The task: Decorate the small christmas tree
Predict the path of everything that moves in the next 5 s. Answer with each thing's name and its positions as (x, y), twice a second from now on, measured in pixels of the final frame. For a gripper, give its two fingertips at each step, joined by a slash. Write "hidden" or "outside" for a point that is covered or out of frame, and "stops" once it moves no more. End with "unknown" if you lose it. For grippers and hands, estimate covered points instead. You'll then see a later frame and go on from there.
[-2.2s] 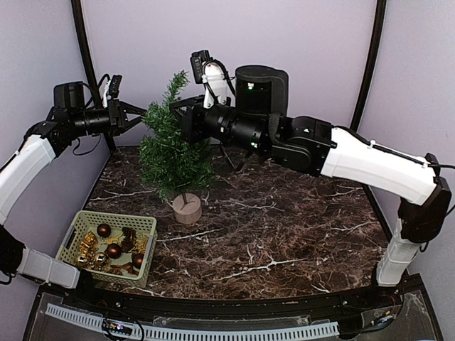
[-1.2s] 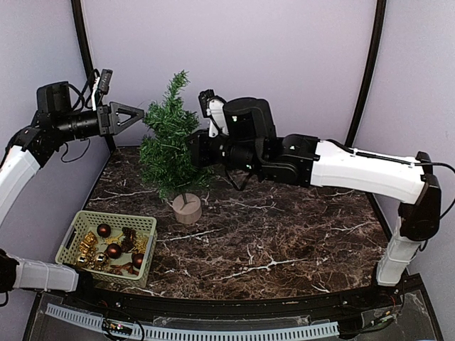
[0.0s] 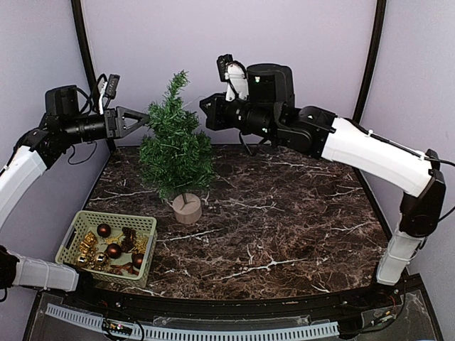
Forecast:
small christmas tree: (176, 151) (176, 151) (176, 151) (173, 148) (170, 145) (167, 148) stops
wire string lights: (177, 141) (176, 142) (174, 142) (174, 142) (173, 141) (168, 146) stops
robot's left gripper: (143, 120)/(148, 118) (145, 122)/(148, 120) (146, 121)/(149, 120) (146, 118)/(148, 118) (144, 111)/(145, 111) (128, 114)/(137, 112) (117, 117)/(129, 117) (136, 120)/(142, 119) (140, 118)/(141, 118) stops
robot's right gripper: (202, 104)/(202, 104) (185, 101)/(185, 101) (171, 102)/(172, 102) (186, 122)/(186, 122) (193, 121)/(194, 121) (190, 128)/(190, 128) (191, 127)/(191, 127) (196, 121)/(197, 121) (195, 124)/(195, 123) (190, 133)/(190, 133) (194, 147)/(203, 145)

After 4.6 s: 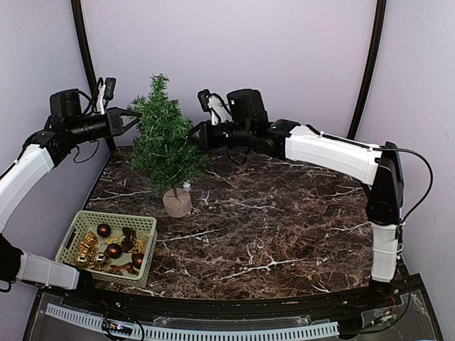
robot's left gripper: (141, 117)/(142, 117) (140, 117)/(141, 117) (132, 117)/(140, 114) (126, 125)/(135, 122) (122, 154)/(132, 153) (117, 171)/(126, 172) (163, 210)/(174, 214) (173, 201)/(190, 204) (178, 188)/(193, 190) (181, 189)/(192, 190) (183, 189)/(188, 190)
robot's right gripper: (188, 136)/(189, 136) (203, 145)/(217, 142) (209, 130)/(228, 128) (209, 148)/(223, 146) (198, 202)/(213, 196) (192, 200)/(208, 196) (227, 182)/(244, 183) (251, 173)/(266, 175) (255, 169)/(270, 172) stops

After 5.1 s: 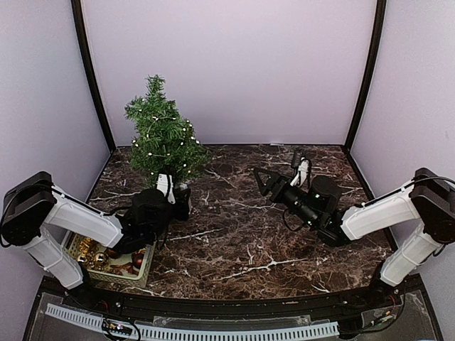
robot's left gripper: (183, 189)/(188, 190) (180, 188)/(191, 189) (182, 188)/(189, 189) (178, 185)/(190, 187) (179, 185)/(191, 187) (172, 186)/(189, 192) (155, 205)/(170, 209) (131, 197)/(141, 192) (141, 198)/(148, 191) (153, 197)/(159, 189) (163, 199)/(169, 192)
robot's right gripper: (255, 170)/(268, 173) (254, 171)/(267, 174) (254, 171)/(267, 174) (254, 171)/(267, 174) (254, 171)/(267, 175) (254, 172)/(269, 176) (252, 176)/(266, 179) (245, 175)/(259, 179) (222, 182)/(235, 187) (201, 194)/(213, 199) (187, 194)/(199, 200)

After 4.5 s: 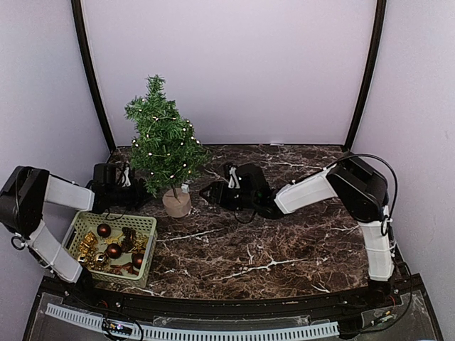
small christmas tree: (166, 148) (169, 148) (180, 150) (200, 153) (209, 154) (219, 156) (225, 156) stops
wire string lights: (166, 146) (168, 146) (180, 148) (200, 151) (211, 152) (222, 152) (229, 153) stops
robot's left gripper: (153, 197)/(159, 189) (163, 199)/(169, 192) (173, 200)/(177, 196) (198, 207)/(203, 204) (211, 213)/(216, 209) (180, 182)/(188, 177) (125, 204)/(140, 196) (100, 225)/(116, 212) (102, 243)/(114, 230) (107, 254)/(119, 245) (109, 253)/(120, 243)
robot's right gripper: (201, 194)/(213, 199) (187, 194)/(199, 200) (191, 199)/(201, 203) (217, 208)/(227, 212) (235, 208)/(245, 212) (250, 204)/(264, 209) (279, 186)/(295, 193) (282, 193)/(298, 199) (283, 191)/(299, 198) (287, 190)/(302, 197) (289, 188)/(304, 195)

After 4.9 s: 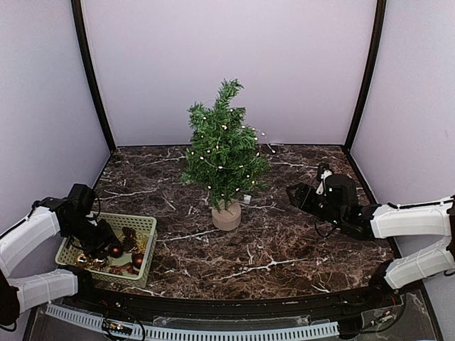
copper ball ornament: (115, 250) (118, 251) (121, 253) (121, 257) (122, 255) (139, 227) (156, 199) (173, 182) (187, 179) (185, 166) (181, 152)
robot's left gripper: (109, 253)/(120, 243) (109, 252)/(121, 241) (113, 253)/(124, 243) (114, 258)/(126, 248) (114, 262)/(126, 253) (113, 210)/(123, 201) (143, 186)/(149, 180) (180, 176)/(181, 172) (188, 177)/(191, 171) (196, 194)/(197, 188) (198, 182)/(198, 175)
robot's right gripper: (288, 188)/(304, 195) (289, 185)/(304, 193) (292, 182)/(306, 190) (294, 182)/(308, 190) (294, 181)/(308, 189) (298, 176)/(312, 184) (295, 164)/(305, 164) (263, 178)/(268, 172) (254, 180)/(262, 175) (229, 202)/(236, 195) (227, 189)/(235, 182)

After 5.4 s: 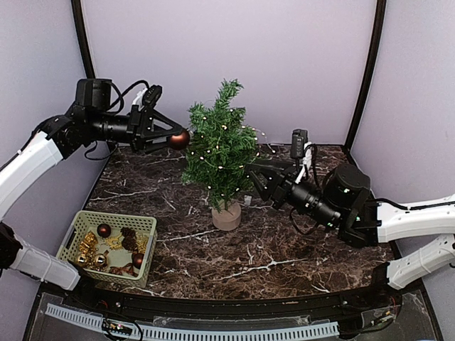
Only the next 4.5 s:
copper ball ornament: (178, 139) (180, 131) (179, 121) (179, 119) (181, 120) (180, 119) (180, 119) (180, 119) (179, 122) (178, 124)
robot's left gripper: (179, 140)/(180, 130) (181, 129)/(183, 119) (179, 122)/(181, 112) (181, 122)/(183, 111) (182, 122)/(183, 111) (182, 121)/(183, 110) (182, 121)/(182, 110) (181, 120)/(182, 110) (179, 120)/(180, 109) (179, 125)/(179, 114)
robot's right gripper: (246, 167)/(255, 163) (250, 170)/(260, 166) (240, 169)/(250, 164) (225, 160)/(236, 155) (219, 132)/(231, 129) (192, 119)/(206, 116) (194, 123)/(206, 121) (198, 126)/(206, 124) (201, 125)/(202, 125) (201, 124)/(202, 124)

